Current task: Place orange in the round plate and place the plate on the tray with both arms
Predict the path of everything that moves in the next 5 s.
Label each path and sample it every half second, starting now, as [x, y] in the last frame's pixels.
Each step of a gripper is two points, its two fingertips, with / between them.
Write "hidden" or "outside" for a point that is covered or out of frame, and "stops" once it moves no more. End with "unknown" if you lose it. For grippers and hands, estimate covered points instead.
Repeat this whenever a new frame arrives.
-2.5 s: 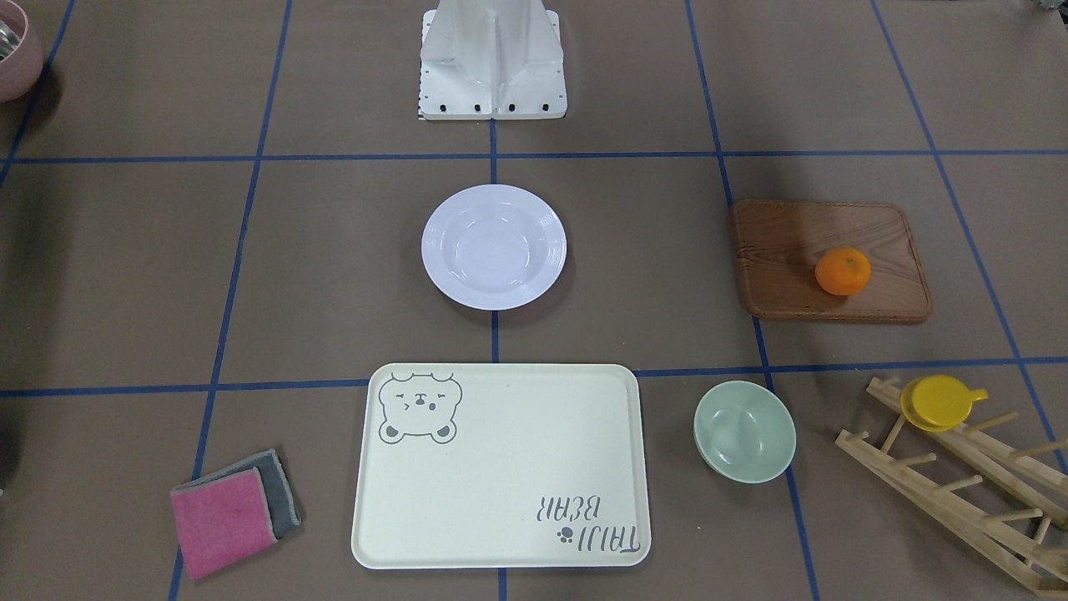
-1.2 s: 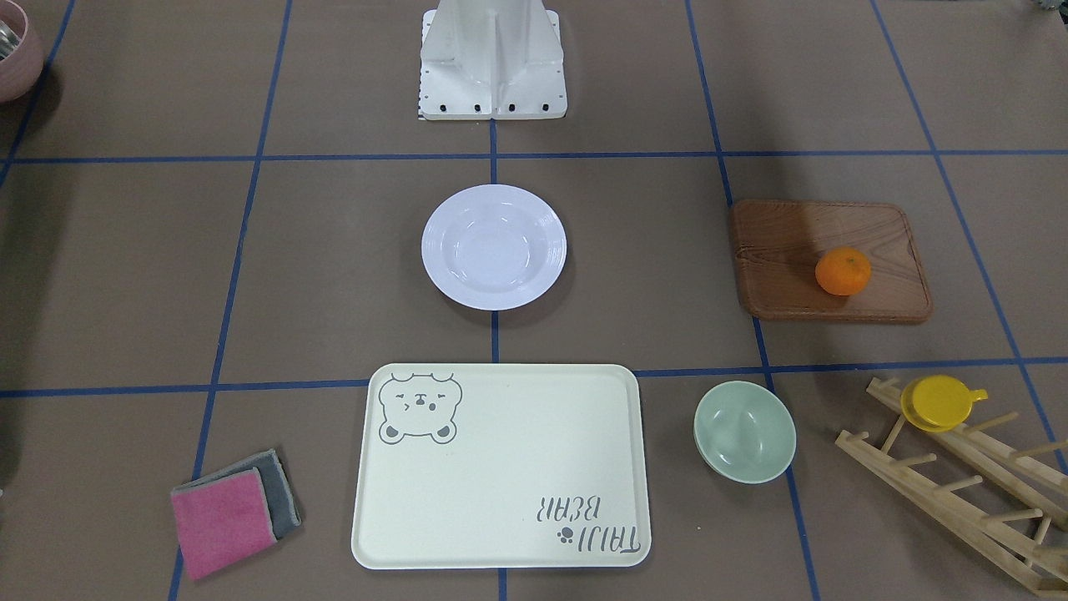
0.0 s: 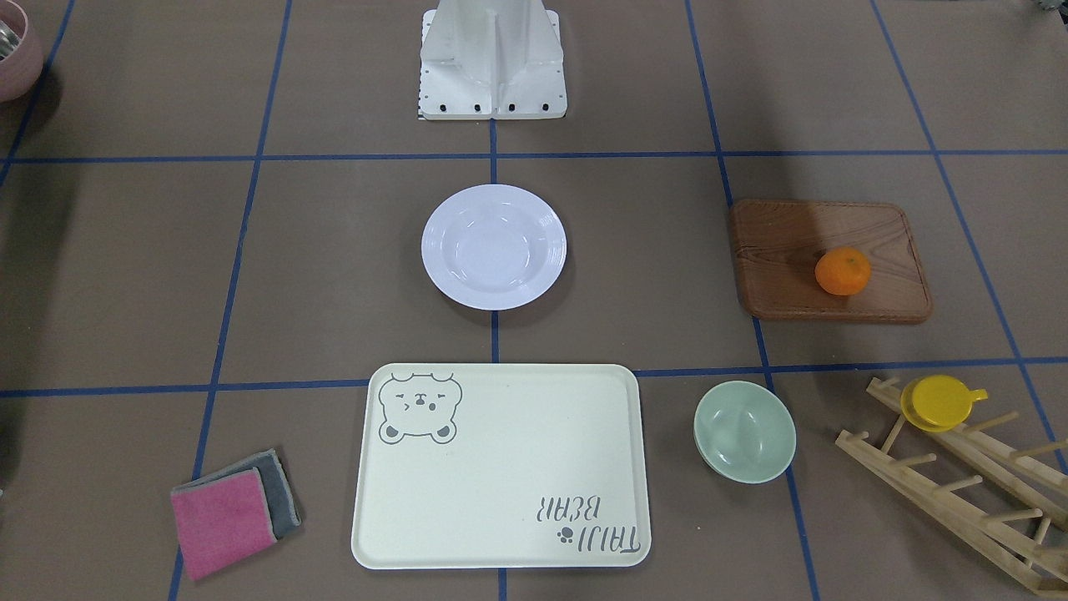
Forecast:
orange: [843, 270] [843, 270] [843, 270] [843, 270] [843, 270] [843, 270] [843, 270] [843, 270] [840, 268] [787, 255] [666, 230]
robot's left gripper: outside outside/[1056, 215] [1016, 257]/[949, 234] [916, 262]/[855, 238] [885, 264]/[828, 242] [878, 268]/[822, 246] [870, 285]/[814, 264] [871, 287]/[816, 266] [868, 284]/[821, 266] [832, 264]/[789, 245] [704, 236]/[656, 221]
robot's right gripper: outside outside outside outside outside outside outside outside outside outside [28, 285]/outside

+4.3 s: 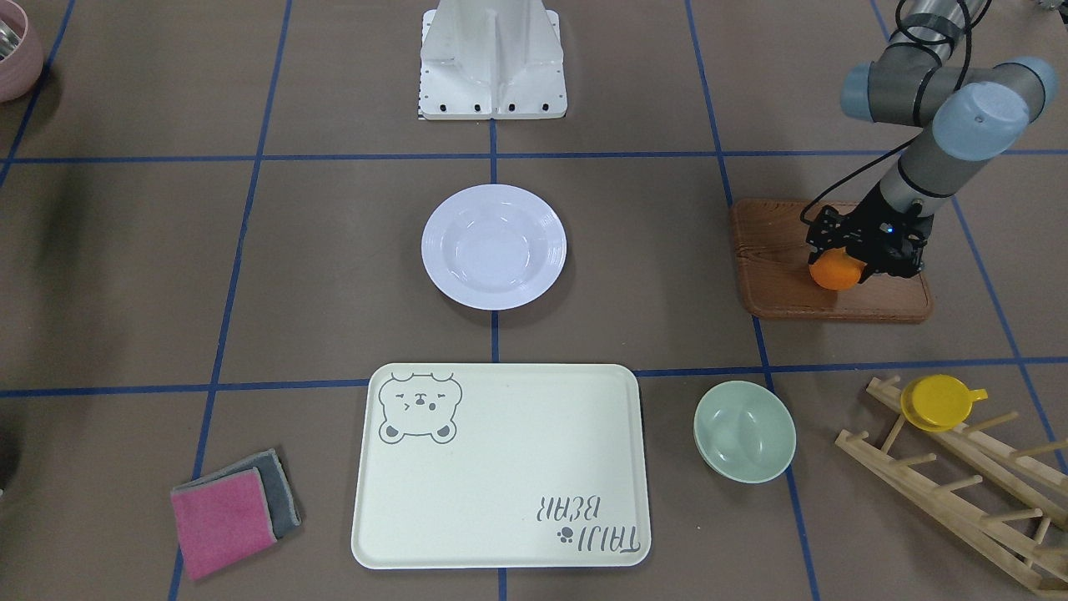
orange: [838, 265] [717, 240] [598, 218] [511, 230] [496, 246] stops
robot's left gripper: [856, 278]/[813, 261] [775, 248]/[728, 231] [624, 227]/[575, 217] [536, 235]/[488, 229] [518, 254]/[475, 247] [517, 255]/[474, 248] [518, 255]/[475, 247] [524, 254]/[470, 244] [555, 242]/[499, 230] [655, 251]/[596, 233] [756, 269]/[691, 249]
robot's right gripper: outside [13, 282]/outside [43, 285]/outside [64, 282]/outside [76, 281]/[7, 321] [78, 281]/[10, 321] [78, 281]/[10, 321] [79, 282]/[11, 321] [114, 285]/[46, 320] [251, 277]/[186, 301] [397, 242]/[341, 259]

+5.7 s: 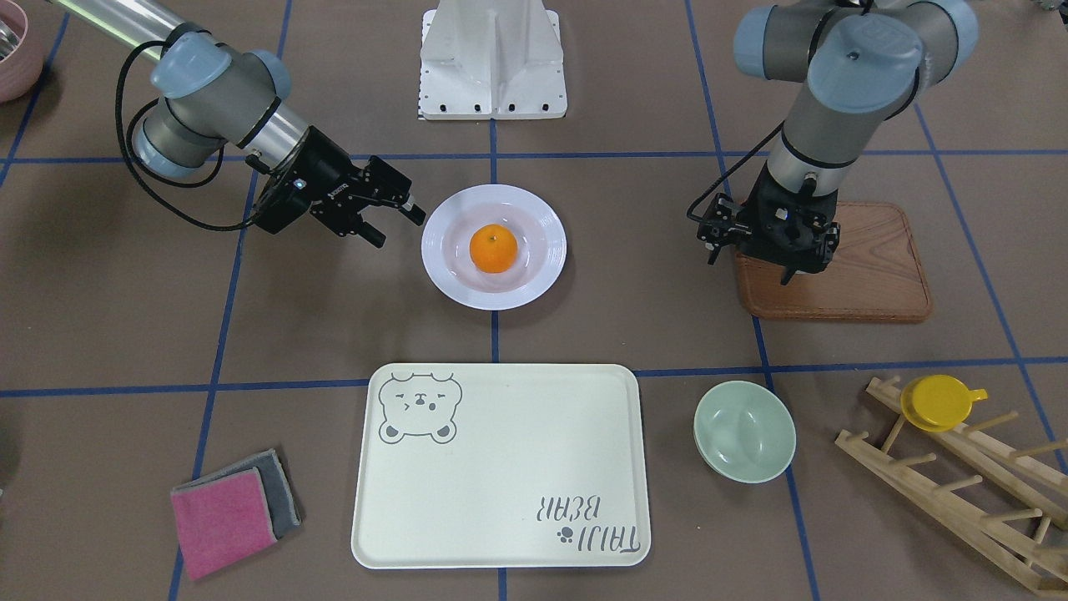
robot's left gripper: [780, 280]/[714, 261] [779, 285]/[714, 267] [777, 286]/[712, 268] [776, 286]/[711, 268] [774, 281]/[709, 262] [772, 277]/[707, 257] [770, 274]/[704, 254] [767, 268]/[702, 247] stops
robot's right gripper: [422, 220]/[384, 241] [424, 219]/[394, 241] [439, 210]/[409, 233] [445, 207]/[416, 228] [450, 214]/[429, 228] [448, 221]/[428, 233] [450, 224]/[435, 233] [448, 222]/[435, 231] [448, 222]/[439, 228] [448, 221]/[446, 222] [444, 213]/[443, 214]

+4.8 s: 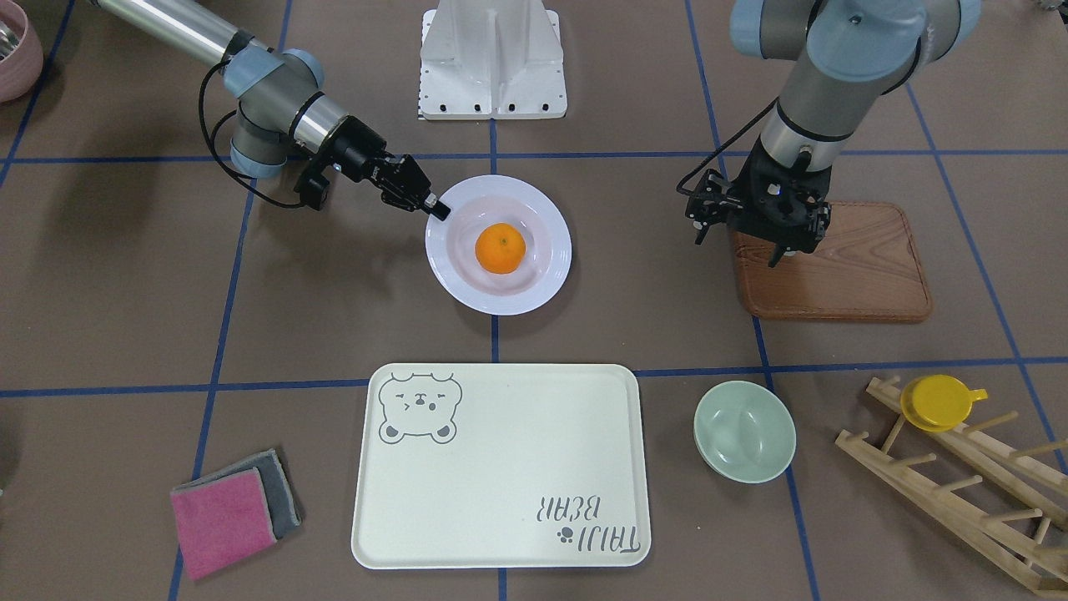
orange: [501, 249] [493, 267] [486, 290] [490, 392] [493, 454] [496, 458] stops
white round plate: [499, 245] [492, 264] [486, 287] [489, 385] [492, 444] stops
robot's left gripper: [768, 262]/[702, 241] [768, 262]/[701, 241] [767, 261]/[701, 240] [771, 241]/[703, 220] [770, 237]/[702, 217] [769, 237]/[701, 217] [766, 237]/[698, 216] [772, 242]/[703, 221] [804, 257]/[735, 231] [889, 278]/[816, 247] [977, 272]/[903, 239]
robot's right gripper: [446, 216]/[445, 217] [440, 210]/[439, 211] [434, 247]/[433, 248] [450, 341]/[449, 341] [463, 386]/[463, 386] [473, 382]/[471, 381] [469, 331]/[457, 330] [449, 279]/[416, 291] [353, 292]/[298, 317] [193, 297]/[123, 334] [5, 260]/outside

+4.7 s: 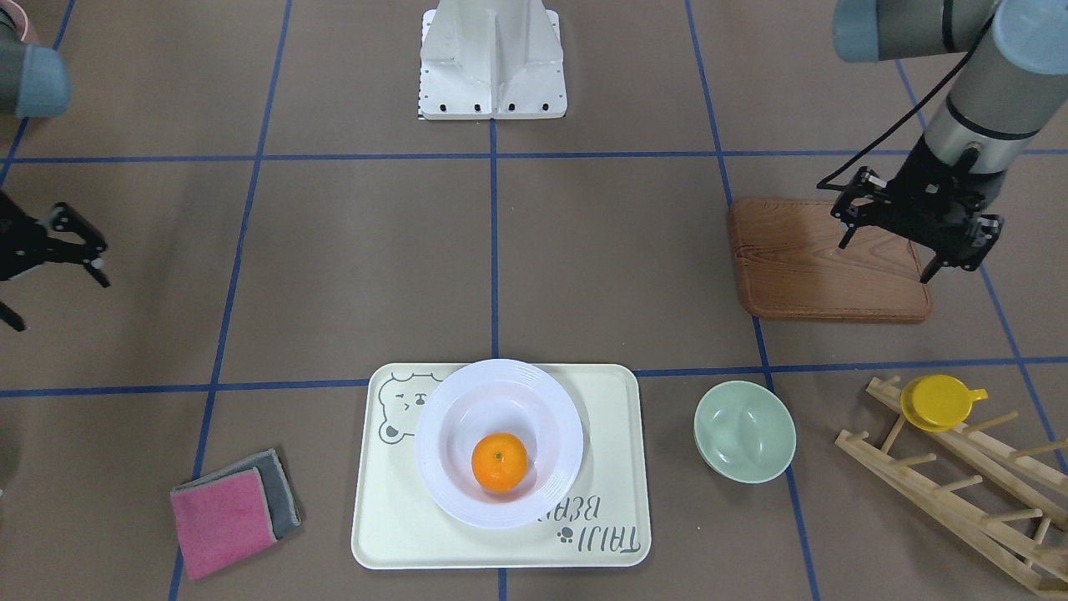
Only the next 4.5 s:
robot's left gripper: [921, 278]/[847, 246] [1013, 270]/[938, 239] [1052, 270]/[979, 242] [1060, 268]/[989, 241] [1054, 259]/[987, 231] [1053, 255]/[985, 225] stops
robot's right gripper: [106, 285]/[30, 326] outside outside outside outside stops

